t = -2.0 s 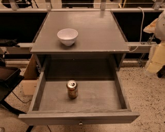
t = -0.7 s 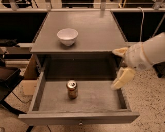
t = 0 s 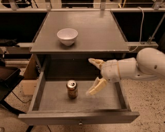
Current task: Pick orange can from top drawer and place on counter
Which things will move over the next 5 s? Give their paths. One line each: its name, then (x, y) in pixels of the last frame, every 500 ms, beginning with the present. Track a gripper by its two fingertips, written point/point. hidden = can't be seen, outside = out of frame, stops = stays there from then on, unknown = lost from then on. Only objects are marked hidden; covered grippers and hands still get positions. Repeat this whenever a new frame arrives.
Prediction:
orange can: (72, 89) (72, 89) (72, 89) (72, 90) (71, 91) (71, 91) (71, 90) (65, 74) (61, 49) (64, 20) (68, 2)
robot gripper with yellow fingers: (89, 60)/(87, 94) (81, 64)/(79, 96) (75, 68)/(73, 99) (71, 73)/(69, 99) (66, 81)/(65, 94) (65, 81)/(65, 94) (65, 81)/(64, 93) (55, 61)/(54, 76) (49, 34)/(47, 49) (52, 8)/(49, 13) outside

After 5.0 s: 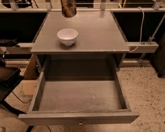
orange can: (68, 2) (71, 1) (78, 1) (83, 3) (86, 10) (84, 14) (81, 19) (81, 19) stops
robot gripper with yellow fingers: outside outside outside outside (86, 0)/(79, 4) (84, 5)/(77, 9) (81, 9)/(75, 14) (82, 10)/(75, 15) (82, 11)/(74, 15) (83, 10)/(73, 16) (87, 8)/(69, 19)

